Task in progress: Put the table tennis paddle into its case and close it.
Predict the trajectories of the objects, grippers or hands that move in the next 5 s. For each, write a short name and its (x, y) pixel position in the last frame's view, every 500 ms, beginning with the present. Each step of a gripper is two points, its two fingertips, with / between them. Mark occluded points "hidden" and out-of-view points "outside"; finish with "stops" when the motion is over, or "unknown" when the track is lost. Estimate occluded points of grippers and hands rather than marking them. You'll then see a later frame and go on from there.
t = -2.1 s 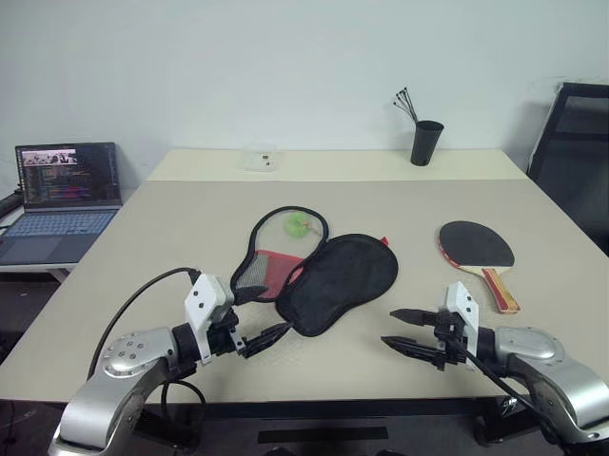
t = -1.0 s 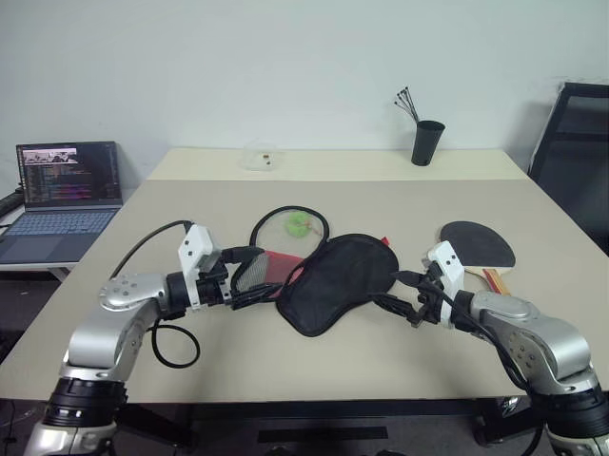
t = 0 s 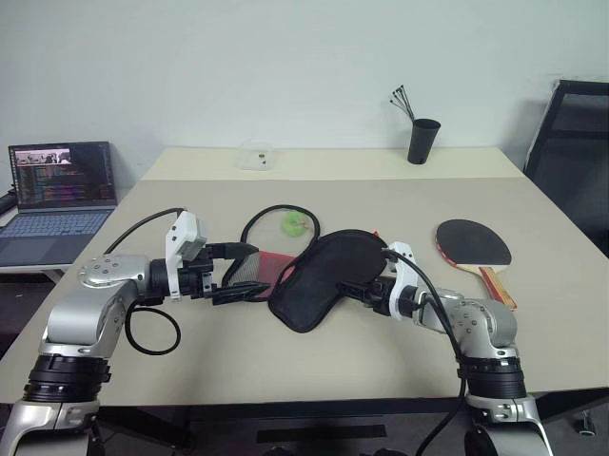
table tennis paddle: (476, 253) (473, 252) (471, 251) (470, 251) (470, 251) (470, 251) (468, 250) (464, 249) (448, 243) (413, 230) (383, 223)
red and black paddle case: (305, 267) (318, 267) (334, 267) (337, 260) (337, 260) (340, 262) (340, 262) (338, 262) (336, 262) (332, 262) (329, 262)
left gripper: (260, 249)/(271, 285) (265, 254)/(277, 291) (273, 260)/(285, 300) (275, 262)/(288, 302) (276, 263)/(289, 303) (281, 262)/(293, 302) (296, 255)/(305, 297) (309, 249)/(315, 293) (303, 253)/(310, 296) (291, 257)/(299, 298) (280, 260)/(290, 300)
right gripper: (350, 284)/(337, 285) (363, 280)/(356, 280) (386, 274)/(383, 276) (393, 258)/(390, 260) (396, 243)/(393, 245) (424, 233)/(411, 242) (466, 247)/(440, 267) (480, 255)/(456, 273) (461, 256)/(440, 267) (430, 254)/(414, 261) (401, 255)/(390, 258)

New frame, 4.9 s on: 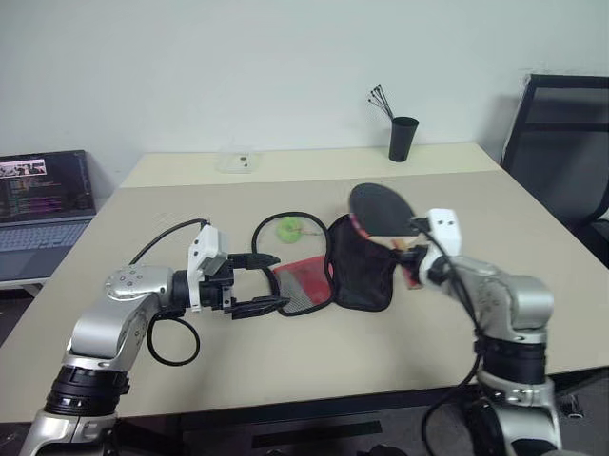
table tennis paddle: (385, 220) (374, 235) (367, 244) (368, 246) (368, 247) (365, 247) (371, 248) (376, 248) stops
red and black paddle case: (329, 262) (329, 262) (329, 262) (330, 262) (331, 262) (329, 262) (334, 262) (339, 262) (372, 249) (375, 257) (377, 258)
green zipper pull charm: (290, 229) (290, 229) (290, 229) (291, 229) (291, 229) (289, 229) (295, 228) (300, 228) (303, 227) (298, 227) hidden
left gripper: (281, 260)/(290, 300) (277, 260)/(288, 300) (275, 260)/(287, 299) (277, 259)/(289, 298) (275, 259)/(288, 297) (269, 261)/(282, 294) (271, 262)/(278, 279) (274, 263)/(275, 265) (351, 205)/(351, 207) (365, 238)/(365, 240) (332, 240)/(332, 242)
right gripper: (404, 253)/(393, 256) (389, 263)/(377, 266) (380, 269)/(367, 271) (378, 258)/(358, 267) (384, 252)/(356, 270) (402, 265)/(377, 285) (406, 256)/(383, 281) (409, 246)/(388, 276) (430, 248)/(408, 277) (437, 250)/(414, 275) (430, 250)/(404, 263)

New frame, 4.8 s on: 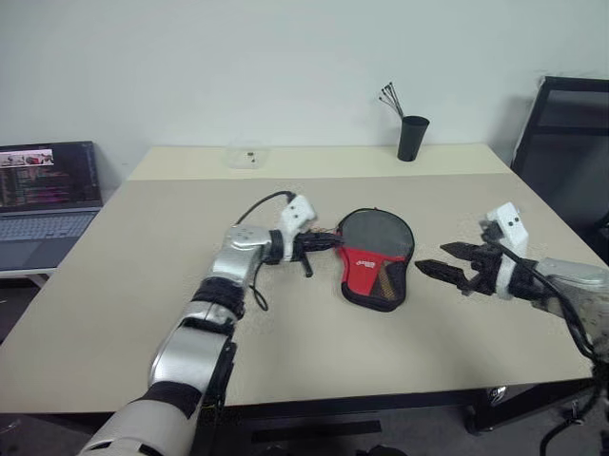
table tennis paddle: (377, 247) (379, 247) (371, 247) (365, 246) (361, 245) (360, 246) (363, 246) (366, 247) (365, 247) (361, 247) (354, 247)
red and black paddle case: (376, 258) (378, 258) (369, 258) (364, 257) (360, 256) (359, 257) (362, 257) (364, 258) (363, 258) (360, 258) (353, 257)
green zipper pull charm: hidden (302, 227) (294, 228) (290, 229) (288, 230) (287, 230) (289, 229) (291, 229) (290, 230) (288, 230) (283, 230)
left gripper: (344, 239)/(344, 241) (314, 241)/(314, 243) (313, 239)/(313, 241) (312, 241)/(312, 243) (305, 246)/(305, 248) (298, 251)/(298, 253) (298, 250)/(298, 252) (299, 250)/(299, 252) (301, 250)/(301, 252) (301, 253)/(301, 254) (288, 263)/(288, 265)
right gripper: (440, 247)/(414, 263) (415, 256)/(389, 262) (401, 261)/(378, 267) (387, 266)/(373, 269) (378, 269)/(371, 269) (378, 268)/(369, 268) (389, 266)/(372, 269) (399, 264)/(376, 270) (399, 263)/(375, 269) (386, 267)/(370, 268) (371, 270)/(363, 270)

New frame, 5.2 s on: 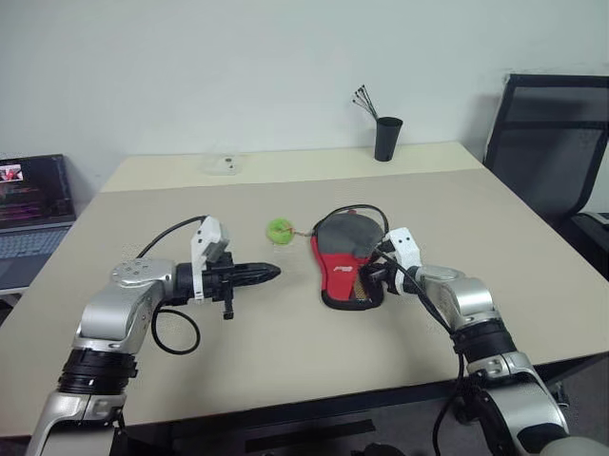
table tennis paddle: (350, 247) (326, 257) (317, 279) (318, 299) (320, 303) stops
red and black paddle case: (349, 256) (325, 268) (316, 294) (316, 315) (319, 320) stops
green zipper pull charm: (280, 231) (273, 231) (271, 239) (273, 250) (274, 253) stops
left gripper: (281, 270)/(281, 272) (264, 302)/(264, 304) (253, 318)/(253, 320) (249, 321)/(249, 323) (249, 318)/(249, 321) (250, 316)/(250, 319) (250, 316)/(250, 319) (241, 291)/(241, 293) (241, 261)/(251, 271) (263, 238)/(287, 253) (267, 248)/(289, 257)
right gripper: (365, 271)/(360, 271) (343, 280)/(338, 280) (333, 306)/(327, 306) (335, 328)/(329, 328) (338, 332)/(333, 332) (348, 324)/(337, 331) (370, 301)/(344, 324) (320, 281)/(301, 312) (319, 291)/(297, 321) (320, 291)/(298, 319) (320, 287)/(298, 314)

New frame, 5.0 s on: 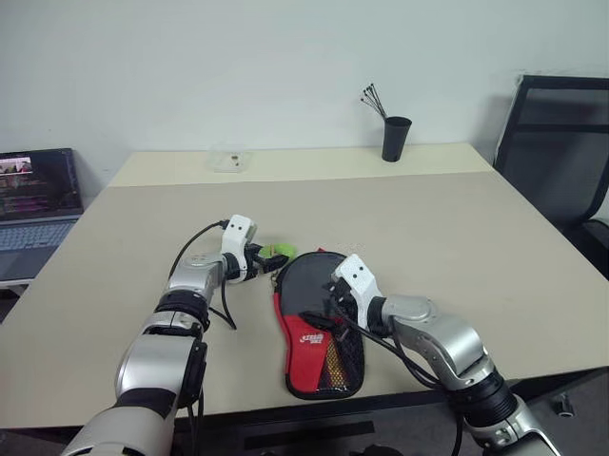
green zipper pull charm: (277, 254) (278, 254) (280, 254) (282, 254) (269, 249) (270, 246) (291, 236) (315, 230) (357, 243) (400, 256) (383, 264)
left gripper: (267, 248)/(289, 257) (268, 248)/(290, 257) (269, 251)/(292, 262) (278, 255)/(283, 257) (265, 250)/(268, 253) (267, 247)/(270, 249) (288, 237)/(291, 239) (310, 231)/(314, 234) (351, 242)/(354, 245) (392, 253)/(395, 256) (379, 256)/(392, 269)
right gripper: (320, 287)/(298, 314) (324, 281)/(304, 304) (324, 281)/(303, 303) (323, 281)/(301, 303) (313, 290)/(293, 313) (311, 288)/(289, 312) (313, 287)/(292, 311) stops

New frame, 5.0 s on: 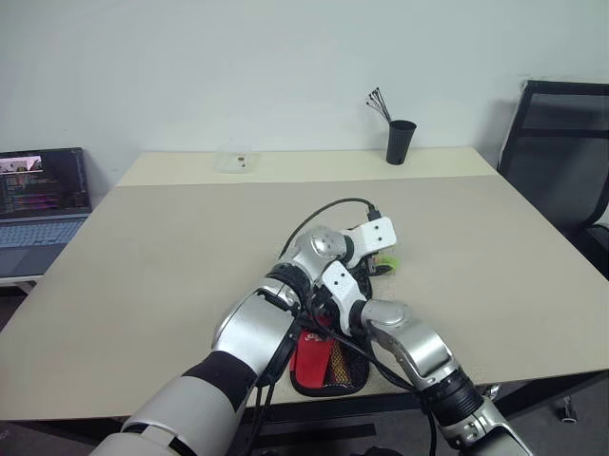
table tennis paddle: (327, 305) (325, 305) (325, 305) (324, 305) (329, 303) (331, 303) (333, 302) (337, 304) (340, 306) (343, 308) (346, 309)
red and black paddle case: (327, 322) (325, 322) (325, 322) (324, 322) (329, 321) (331, 321) (333, 320) (337, 322) (340, 324) (343, 326) (346, 327)
green zipper pull charm: (383, 264) (379, 265) hidden (377, 264) (381, 266) (383, 266) (380, 266) (387, 286) (396, 311) (405, 335) (404, 395)
left gripper: (379, 256)/(392, 269) (308, 198)/(334, 211) (294, 223)/(316, 236) (319, 268)/(334, 296) (323, 280)/(334, 309) (324, 281)/(336, 311) (327, 282)/(339, 312) (332, 284)/(343, 315) (335, 289)/(344, 320) (338, 293)/(345, 325) (341, 294)/(348, 327)
right gripper: (316, 291)/(295, 314) (318, 288)/(296, 312) (352, 276)/(327, 302) (395, 267)/(372, 295) (408, 265)/(389, 282) (391, 264)/(374, 280) (383, 270)/(375, 276) (392, 291)/(387, 295) (404, 315)/(400, 319) (416, 340)/(413, 344) (418, 399)/(415, 405)

